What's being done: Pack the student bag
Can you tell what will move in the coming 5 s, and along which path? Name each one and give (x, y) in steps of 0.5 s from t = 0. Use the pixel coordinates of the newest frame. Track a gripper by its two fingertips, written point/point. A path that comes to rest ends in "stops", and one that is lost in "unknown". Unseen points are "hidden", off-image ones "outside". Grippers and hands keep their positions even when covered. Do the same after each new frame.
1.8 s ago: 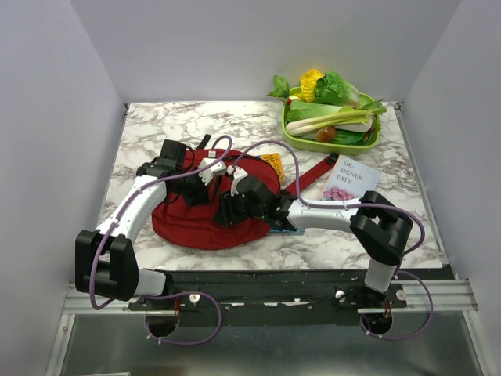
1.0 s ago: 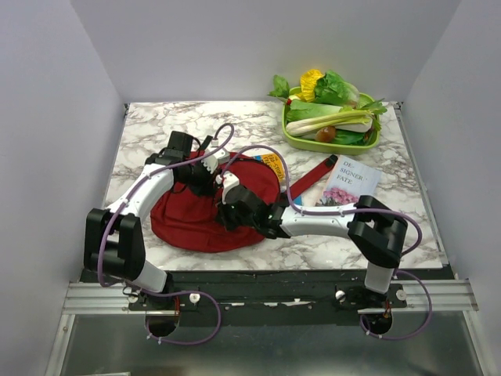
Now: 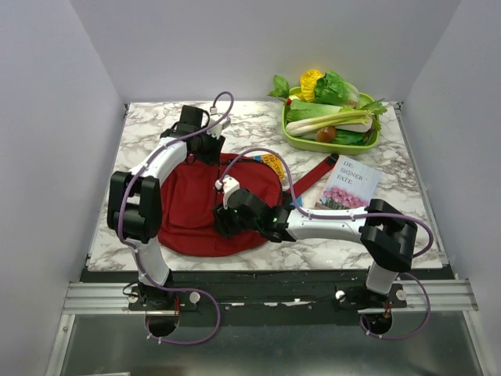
red backpack: (216, 204) (216, 204) (212, 204) (207, 195) (203, 187) (202, 187) (200, 185) (203, 189) (207, 193) stops
robot's left gripper: (210, 156)/(218, 161) (150, 164)/(174, 172) (156, 194)/(157, 195) (170, 148)/(170, 148) (189, 134)/(199, 138) (193, 163)/(206, 171) (223, 194)/(229, 201) (194, 179)/(201, 184) stops
robot's right gripper: (214, 225)/(225, 217) (260, 163)/(277, 160) (268, 178)/(277, 176) (265, 193)/(265, 193) (237, 218)/(246, 213) (249, 175)/(260, 172) (252, 183)/(257, 181) (253, 203)/(258, 202) (249, 178)/(256, 174) (244, 187)/(250, 182) (245, 189)/(250, 185)

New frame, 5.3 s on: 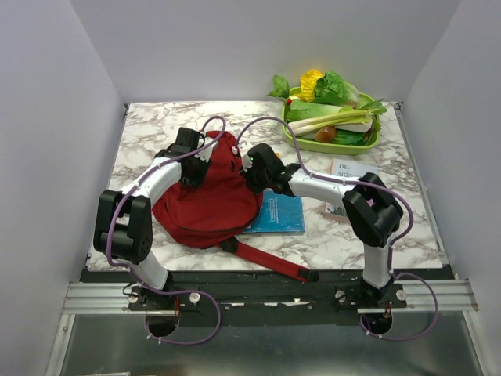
robot's left gripper: (190, 180)/(199, 184) (203, 170)/(212, 176) (229, 164)/(238, 171) (233, 165)/(236, 167) (232, 160)/(236, 162) (219, 149)/(238, 164) (224, 170)/(238, 186) (246, 185)/(254, 207) (269, 201)/(269, 226) (270, 191)/(270, 216) (267, 196)/(265, 218)
robot's right gripper: (247, 185)/(247, 185) (249, 183)/(249, 183) (252, 187)/(252, 187) (256, 194)/(256, 194) (251, 212)/(251, 212) (246, 214)/(248, 212) (251, 198)/(259, 193) (275, 178)/(283, 175) (293, 174)/(301, 174) stops

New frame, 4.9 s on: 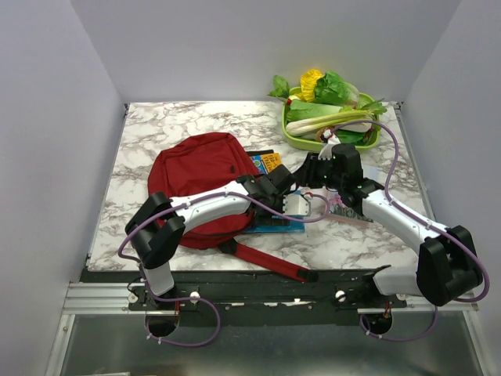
red backpack: (204, 190) (204, 190) (204, 190) (204, 190) (202, 189) (201, 186) (202, 176) stops
robot's left gripper: (267, 195)/(266, 218) (264, 209)/(264, 211) (263, 209)/(263, 209) (263, 207)/(263, 207) (262, 208)/(262, 208) (262, 207)/(262, 207) (251, 205)/(251, 205) (243, 200)/(243, 200) stops
robot's right gripper: (292, 175)/(299, 175) (289, 178)/(295, 178) (279, 179)/(287, 180) (261, 178)/(272, 180) (247, 185)/(254, 186) (252, 177)/(252, 177) (256, 148)/(256, 148) (264, 162)/(284, 165) (240, 187)/(257, 190) (244, 190)/(247, 191) (250, 181)/(250, 181)

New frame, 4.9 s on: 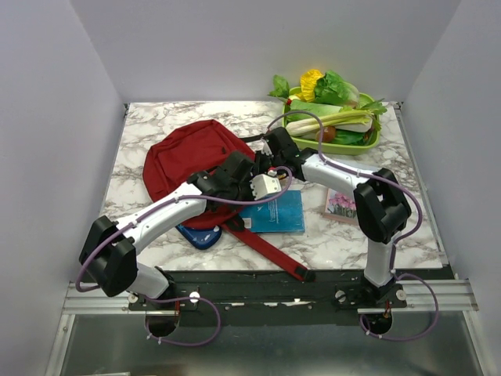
red backpack: (200, 174) (202, 171) (207, 171) (212, 172) (210, 172) stops
robot's left gripper: (245, 200)/(245, 200) (226, 208)/(226, 208) (182, 205)/(182, 205) (160, 211)/(161, 213) (206, 173)/(216, 188) (224, 193)/(232, 209) (226, 198)/(233, 212) (232, 196)/(240, 212) (237, 200)/(238, 203) (237, 201)/(237, 201) (222, 178)/(222, 178)
robot's right gripper: (248, 183)/(248, 183) (258, 180)/(258, 180) (265, 190)/(265, 190) (269, 190)/(269, 190) (259, 197)/(264, 196) (262, 206)/(267, 204) (262, 199)/(267, 198) (262, 202)/(267, 201) (262, 203)/(267, 202) (264, 204)/(267, 204) (265, 206)/(269, 206)

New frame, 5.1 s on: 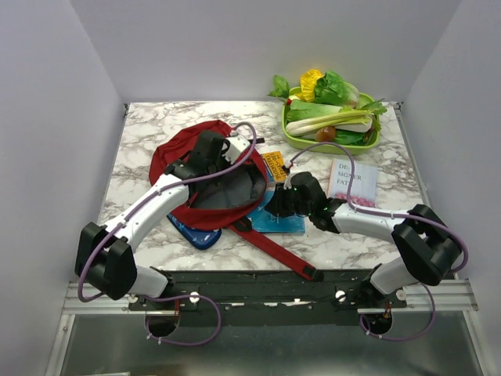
robot's left gripper: (216, 169)/(216, 169) (200, 151)/(200, 151) (200, 152)/(200, 152) (200, 151)/(200, 151) (198, 151)/(198, 151) (192, 142)/(192, 142) (188, 144)/(188, 144) (185, 151)/(185, 151) (182, 159)/(191, 165) (163, 142)/(187, 153) (236, 167)/(251, 186)
robot's right gripper: (266, 206)/(268, 206) (238, 190)/(248, 185) (219, 211)/(226, 198) (204, 208)/(208, 198) (207, 215)/(207, 215) (213, 221)/(213, 221) (217, 224)/(230, 204) (274, 195)/(296, 190) (285, 198)/(308, 198) (287, 202)/(309, 203) (292, 193)/(314, 195)

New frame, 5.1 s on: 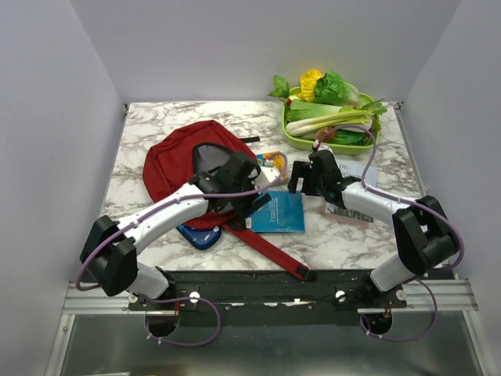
blue book: (272, 211) (272, 211) (276, 214) (282, 215) (286, 216) (287, 216) (286, 216) (286, 216) (286, 215) (288, 209) (291, 201)
robot's left gripper: (243, 190)/(254, 209) (249, 209)/(257, 227) (255, 210)/(261, 231) (254, 205)/(259, 226) (252, 199)/(260, 219) (248, 202)/(256, 222) (249, 207)/(253, 230) (254, 211)/(251, 234) (275, 213)/(270, 235) (285, 211)/(280, 231) (279, 194)/(275, 214)
robot's right gripper: (290, 185)/(313, 187) (278, 179)/(298, 179) (285, 195)/(301, 196) (301, 224)/(315, 224) (291, 211)/(309, 210) (288, 205)/(306, 204) (286, 204)/(303, 205) (286, 203)/(302, 205) (285, 200)/(299, 203) (287, 196)/(299, 198) (293, 192)/(306, 194)

